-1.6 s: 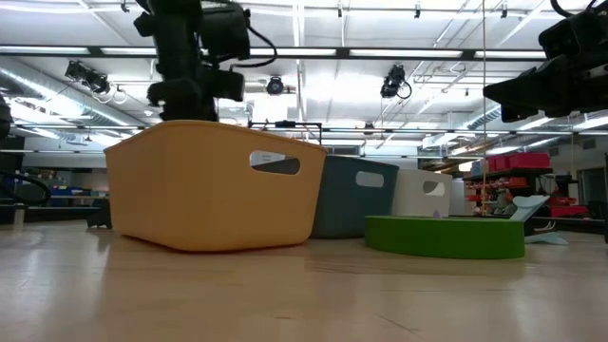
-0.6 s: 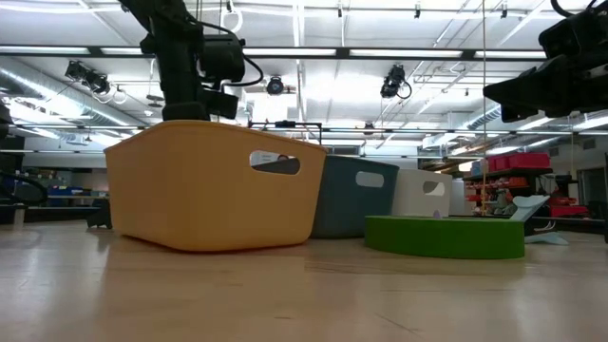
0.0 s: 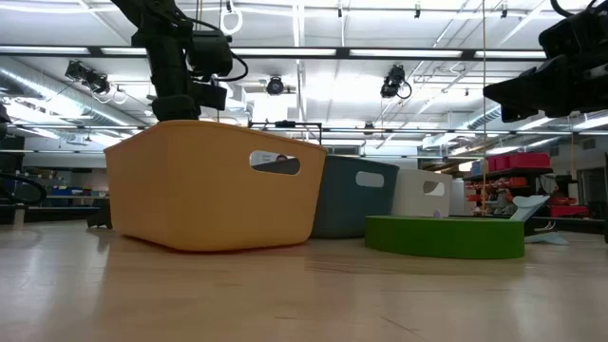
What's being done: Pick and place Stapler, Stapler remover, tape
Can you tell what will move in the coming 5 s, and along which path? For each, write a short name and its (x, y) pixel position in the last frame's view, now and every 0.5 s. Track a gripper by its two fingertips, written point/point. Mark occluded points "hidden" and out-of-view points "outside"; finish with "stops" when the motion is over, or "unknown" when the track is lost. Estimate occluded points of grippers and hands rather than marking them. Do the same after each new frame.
robot's left gripper: (191, 163)/(188, 163) (190, 164)/(187, 164) (186, 167)/(183, 167) (172, 185)/(163, 187) (175, 185)/(164, 186) (173, 183)/(165, 187) (181, 178)/(188, 180) (172, 199)/(182, 202) (161, 214)/(170, 221) stops

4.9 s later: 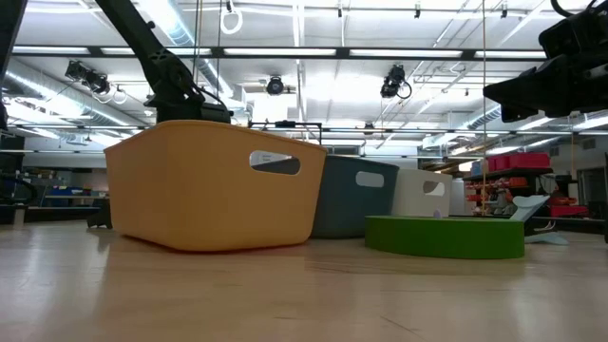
green tape roll: hidden hidden hidden hidden (241, 119) (242, 96) (222, 87) (205, 106) hidden hidden hidden
orange plastic basket: (212, 185) (212, 185) (212, 185) (212, 185) (212, 185) (212, 185) (212, 185) (211, 185) (209, 185) (203, 185) (194, 184)
robot's left gripper: (164, 217)/(169, 221) (164, 209)/(168, 213) (178, 187)/(181, 189) (223, 142)/(226, 141) (245, 115)/(246, 111) (238, 91)/(230, 83) (203, 71)/(185, 61) (181, 119)/(159, 115) (158, 155)/(134, 153) (160, 151)/(117, 144) (184, 124)/(131, 110)

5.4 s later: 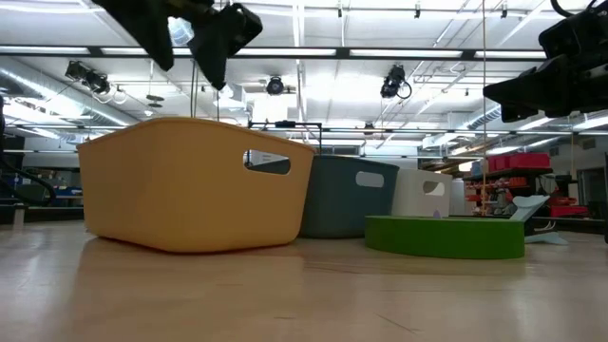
robot's left gripper: (216, 85)/(169, 68) (242, 61)/(196, 41) (274, 21)/outside (258, 44)/(234, 29) (239, 76)/(223, 66) (256, 93)/(245, 85) (236, 118)/(228, 114) (212, 129)/(207, 127) (225, 131)/(225, 129) (223, 141)/(226, 141) (197, 173)/(195, 176)

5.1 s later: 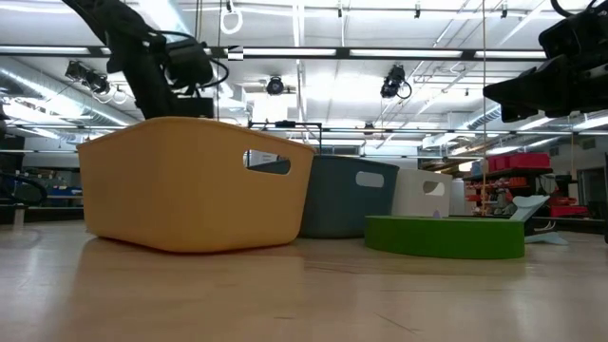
robot's left gripper: (194, 177)/(191, 180) (185, 182)/(178, 186) (185, 186)/(174, 191) (178, 204)/(165, 210) (172, 217)/(159, 223) (172, 218)/(160, 223) (171, 218)/(161, 222) (170, 218)/(163, 221) (170, 218)/(164, 221) (192, 195)/(189, 197) (245, 145)/(244, 146)

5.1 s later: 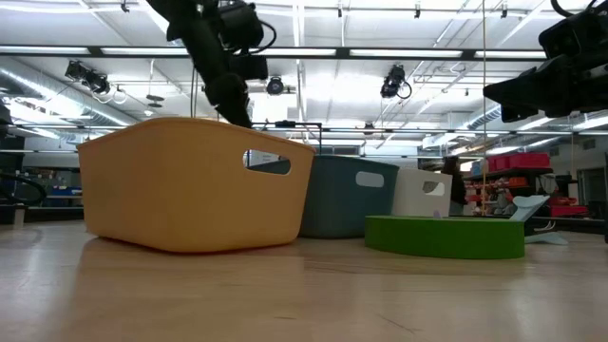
small teal stapler: hidden (262, 119) (262, 119) (264, 115) (274, 103) (285, 107) (286, 130) (287, 146) (287, 147) (287, 149) hidden
robot's left gripper: (252, 138)/(251, 139) (274, 122)/(273, 120) (274, 122)/(273, 119) (275, 121)/(274, 118) (290, 103)/(286, 98) (300, 110)/(296, 103) (299, 150)/(295, 146) (299, 152)/(295, 148) (299, 152)/(295, 147) (301, 152)/(293, 140) (300, 143)/(291, 129)

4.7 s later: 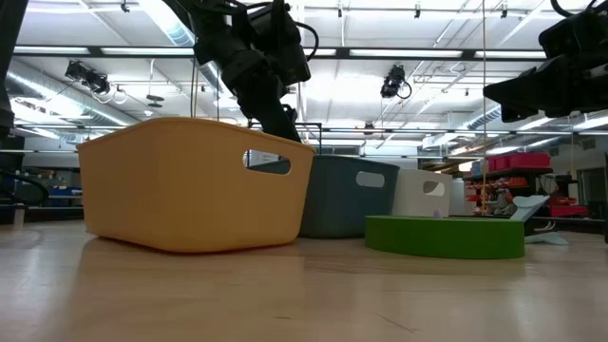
robot's left gripper: (302, 153)/(292, 139) (293, 125)/(286, 111) (264, 125)/(257, 112) (244, 114)/(238, 104) (212, 116)/(206, 109) (171, 136)/(157, 130) (151, 175)/(124, 171) (152, 174)/(114, 178) (136, 185)/(90, 181) (137, 201)/(96, 198) (140, 210)/(97, 208)

